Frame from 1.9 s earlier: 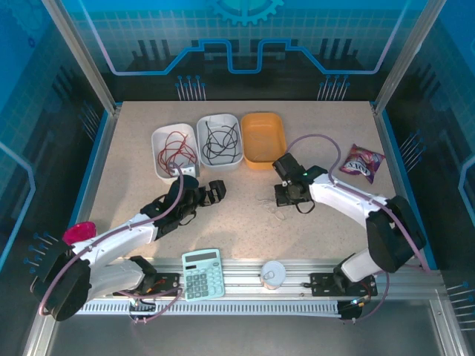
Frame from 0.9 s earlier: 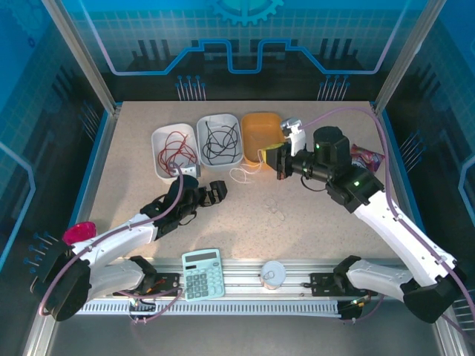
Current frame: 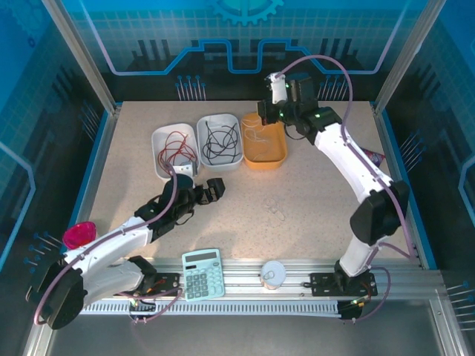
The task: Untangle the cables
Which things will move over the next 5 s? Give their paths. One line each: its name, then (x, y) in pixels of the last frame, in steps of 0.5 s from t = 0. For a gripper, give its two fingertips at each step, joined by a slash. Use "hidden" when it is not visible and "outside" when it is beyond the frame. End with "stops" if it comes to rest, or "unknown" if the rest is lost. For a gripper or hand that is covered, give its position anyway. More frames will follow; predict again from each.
robot's left gripper: (197, 185)/(220, 181) (192, 185)/(215, 181) (191, 186)/(214, 182) (190, 186)/(213, 182) (188, 186)/(211, 182) (188, 188)/(211, 183) stops
robot's right gripper: (259, 107)/(259, 107) (258, 99)/(258, 99) (261, 112)/(263, 112) (264, 130)/(270, 128) (271, 141)/(285, 139) (272, 164)/(296, 160) (275, 197)/(302, 193) (271, 218)/(296, 213) (264, 215)/(282, 209) (266, 213)/(278, 210) (271, 214)/(276, 212)

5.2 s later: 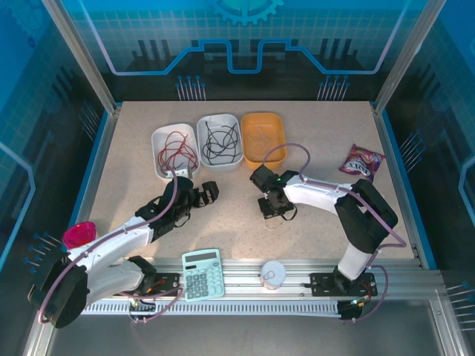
thin white cable: (273, 218) (269, 212) (265, 191) (262, 170) (258, 149) stops
robot's left gripper: (189, 191)/(213, 186) (189, 191)/(213, 186) (189, 190)/(212, 184) (187, 188)/(210, 182) (184, 188)/(207, 182) (183, 188)/(206, 182) (182, 188)/(206, 182) (174, 186)/(199, 181) (159, 188)/(185, 183) (139, 187)/(165, 177) (129, 184)/(154, 175)
robot's right gripper: (272, 212)/(274, 212) (271, 204)/(272, 204) (274, 189)/(275, 188) (268, 149)/(269, 148) (258, 139)/(259, 138) (256, 140)/(259, 139) (257, 143)/(263, 140) (273, 148)/(295, 141) (292, 165)/(320, 158) (299, 180)/(326, 172) (311, 179)/(338, 174)

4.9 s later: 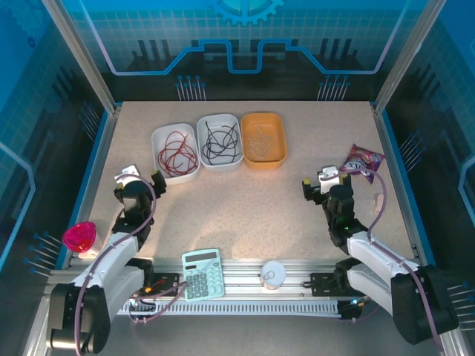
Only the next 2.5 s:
robot's left gripper: (128, 183)/(154, 173) (142, 177)/(167, 173) (159, 167)/(182, 169) stops
robot's right gripper: (310, 178)/(337, 173) (315, 174)/(343, 171) (313, 173)/(339, 171) (313, 170)/(337, 166) (304, 167)/(327, 161) (307, 168)/(331, 164)

